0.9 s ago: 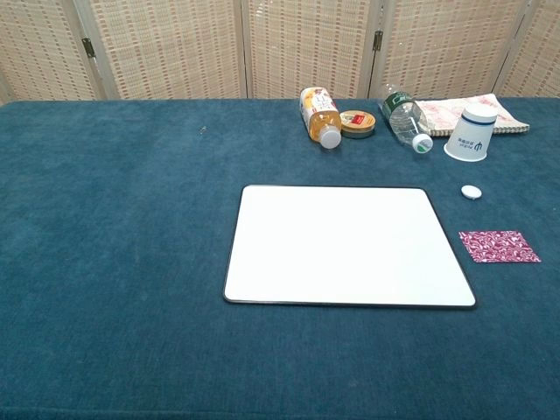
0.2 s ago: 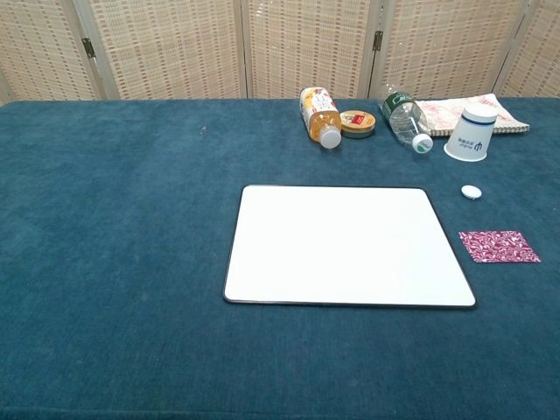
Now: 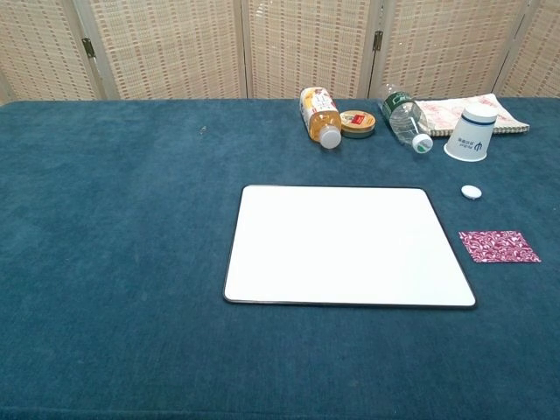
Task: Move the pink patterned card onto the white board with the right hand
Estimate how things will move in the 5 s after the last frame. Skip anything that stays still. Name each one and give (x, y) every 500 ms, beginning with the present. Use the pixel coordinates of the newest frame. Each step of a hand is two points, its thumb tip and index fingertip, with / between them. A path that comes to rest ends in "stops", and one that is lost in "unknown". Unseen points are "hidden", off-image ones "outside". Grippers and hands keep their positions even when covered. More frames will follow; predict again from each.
pink patterned card: (500, 247) (500, 247) (500, 247) (500, 247) (500, 247) (500, 247) (500, 247) (499, 246) (497, 236) (471, 212) (416, 212)
right robot hand: outside outside (558, 245)/(512, 189) (554, 265)/(508, 212) (536, 270)/(493, 224) (522, 267)/(485, 228) (517, 267)/(482, 229) (512, 265)/(480, 230) (512, 253)/(481, 221) (490, 225)/(462, 197) (432, 227)/(407, 197)

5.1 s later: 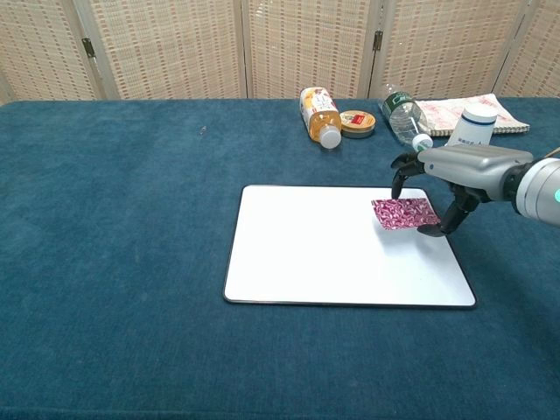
pink patterned card: (405, 213) (399, 229) stops
small white round magnet: hidden (472, 192) (472, 192) (472, 192) (472, 192) (472, 192) (472, 192) (468, 187) (439, 195) (416, 207) (407, 218)
right robot hand: (419, 229)/(395, 198) (435, 228)/(396, 165) (501, 197)/(476, 166) (508, 187)/(492, 166) (488, 195)/(474, 174) (477, 199)/(465, 180) (473, 202)/(463, 185) (467, 197)/(461, 181) (439, 205)/(432, 188) (417, 219)/(408, 201) (413, 227)/(395, 202)

